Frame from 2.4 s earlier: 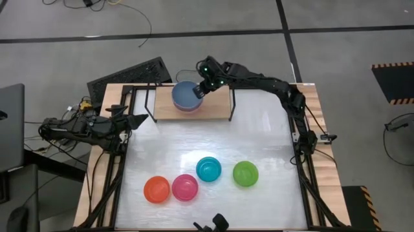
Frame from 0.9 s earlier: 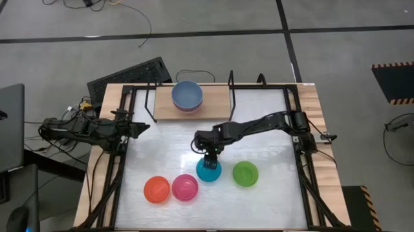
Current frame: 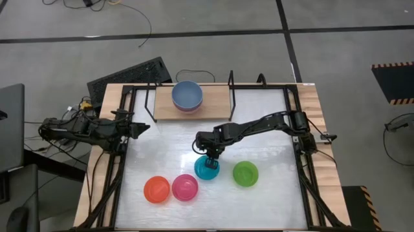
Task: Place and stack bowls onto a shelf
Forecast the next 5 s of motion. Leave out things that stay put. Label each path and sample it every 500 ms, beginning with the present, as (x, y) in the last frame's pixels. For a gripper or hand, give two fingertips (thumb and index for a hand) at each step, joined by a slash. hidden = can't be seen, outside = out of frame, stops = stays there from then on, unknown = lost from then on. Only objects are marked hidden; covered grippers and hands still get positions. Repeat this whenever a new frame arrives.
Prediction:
teal bowl: (207, 168) (207, 160) (213, 122) (213, 116) (217, 110) (221, 104) (222, 101) stops
left gripper: (150, 126)/(150, 126) (150, 126)/(150, 127) (150, 126)/(150, 127) (150, 123)/(150, 124) (149, 120)/(149, 121) (148, 118)/(148, 118) (148, 116)/(148, 117) (148, 117)/(148, 117) (149, 121)/(149, 121) stops
right gripper: (210, 159)/(210, 160) (210, 150)/(210, 152) (217, 113)/(217, 115) (218, 107)/(218, 108) (220, 101)/(221, 103) (223, 96)/(224, 97) (222, 91)/(225, 95) (221, 87)/(226, 90) (232, 115)/(234, 121) (253, 149)/(256, 154) (248, 163)/(250, 169)

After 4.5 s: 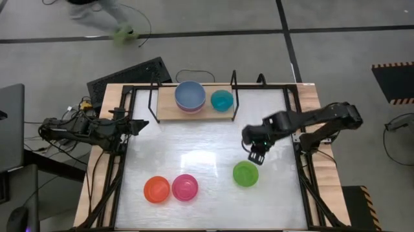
green bowl: (245, 174) (245, 174) (245, 174) (241, 159) (232, 136) (218, 107) (212, 88) (218, 84) (221, 82) stops
left gripper: (149, 121)/(149, 122) (149, 121)/(149, 122) (149, 121)/(149, 122) (149, 121)/(149, 122) (149, 120)/(149, 121) (148, 118)/(148, 119) (146, 116)/(146, 116) (144, 113)/(144, 113) stops
right gripper: (253, 149)/(256, 154) (248, 163)/(250, 169) (247, 164)/(248, 167) (243, 149)/(244, 151) (235, 126)/(235, 128) (222, 99)/(223, 100) (217, 80)/(218, 81) (223, 76)/(224, 78) (227, 75)/(227, 76) stops
operator's hand: outside outside outside outside outside outside outside (247, 222)/(243, 212) (252, 216)/(248, 207) (253, 216)/(249, 206) (255, 215)/(251, 206)

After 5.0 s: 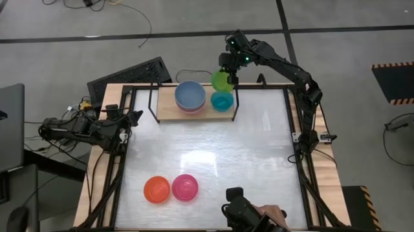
green bowl: (223, 81) (221, 86) (220, 90) (220, 92) (220, 94) (221, 95) (223, 98) stops
left gripper: (143, 110)/(143, 111) (143, 111)/(143, 111) (143, 111)/(143, 111) (143, 111)/(143, 111) (142, 111)/(142, 111) (142, 111)/(142, 111) (142, 111)/(142, 111) (143, 112)/(143, 113) (144, 114)/(144, 115) (145, 117)/(145, 118) (148, 124)/(148, 125)
right gripper: (228, 74)/(228, 75) (226, 79)/(226, 80) (225, 82)/(225, 84) (225, 85)/(225, 86) (225, 86)/(226, 87) (226, 88)/(226, 89) (227, 90)/(227, 91) (220, 85)/(224, 87) (212, 78)/(218, 82) (204, 73)/(212, 78) (198, 74)/(202, 81)
operator's hand: (255, 215)/(251, 206) (251, 220)/(247, 211) (249, 223)/(246, 215) (249, 222)/(246, 215) (249, 221)/(245, 213) (248, 219)/(244, 210) (246, 217)/(241, 207) (240, 221)/(237, 212) (233, 226)/(233, 218) (228, 230)/(230, 224) outside

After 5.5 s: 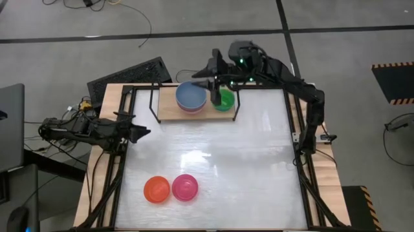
magenta bowl: (185, 188) (185, 188) (185, 188) (185, 188) (185, 188) (185, 187) (186, 186) (190, 175) (196, 153) (205, 123) (213, 103)
left gripper: (151, 130)/(151, 131) (150, 130)/(151, 133) (150, 129)/(152, 134) (150, 128)/(152, 134) (149, 126)/(152, 132) (149, 125)/(152, 131) (148, 125)/(151, 130) (148, 124)/(151, 130) (147, 123)/(151, 128) stops
right gripper: (191, 76)/(191, 84) (194, 105)/(194, 113) (196, 135)/(196, 142) (192, 155)/(193, 162) (184, 170)/(185, 177) (185, 175)/(186, 180) (188, 177)/(189, 179) (194, 165)/(194, 167) (201, 143)/(202, 145) (213, 113)/(213, 115) (221, 94)/(221, 96)

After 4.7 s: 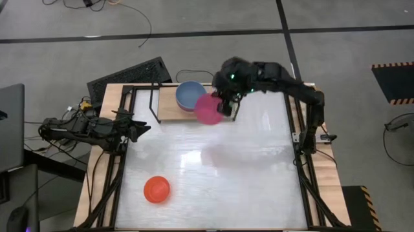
magenta bowl: (210, 109) (215, 100) (218, 94) (221, 89) (222, 91) (224, 93) (225, 97) stops
left gripper: (147, 122)/(151, 127) (145, 120)/(150, 123) (143, 116)/(148, 118) (142, 114)/(148, 115) (142, 115)/(148, 117) (142, 115)/(148, 117) (142, 115)/(148, 117) (142, 115)/(148, 118) (147, 129)/(150, 135) (147, 137)/(149, 144) (146, 135)/(149, 142)
right gripper: (218, 100)/(219, 102) (222, 91)/(222, 93) (224, 85)/(224, 86) (225, 80)/(226, 81) (226, 82)/(226, 84) (228, 84)/(228, 86) (227, 87)/(230, 90) (217, 77)/(223, 82) (191, 99)/(191, 107) (170, 137)/(168, 146) (168, 160)/(166, 169)
operator's hand: outside outside outside outside (256, 219)/(252, 209) (256, 218)/(252, 208) (254, 219)/(250, 209) (248, 225)/(244, 215) outside outside outside

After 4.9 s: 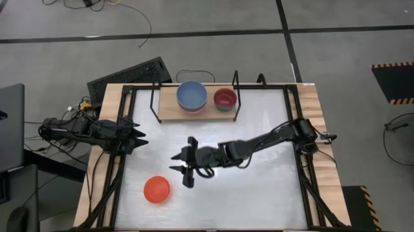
orange bowl: (157, 189) (157, 189) (157, 189) (157, 189) (164, 186) (169, 168) (190, 111) (209, 84) (223, 84) (224, 90) (226, 95)
left gripper: (146, 135)/(149, 142) (146, 136)/(149, 143) (146, 136)/(149, 142) (146, 136)/(149, 142) (146, 134)/(149, 140) (146, 133)/(149, 139) (145, 131)/(149, 137) (144, 127)/(149, 132) (142, 121)/(148, 125) stops
right gripper: (171, 159)/(169, 167) (157, 168)/(155, 177) (159, 169)/(156, 177) (164, 177)/(161, 182) (169, 179)/(168, 181) (175, 160)/(174, 162) (197, 104)/(197, 106) (215, 77)/(216, 79) (227, 77)/(228, 78) (228, 82)/(229, 84) (230, 87)/(230, 88)

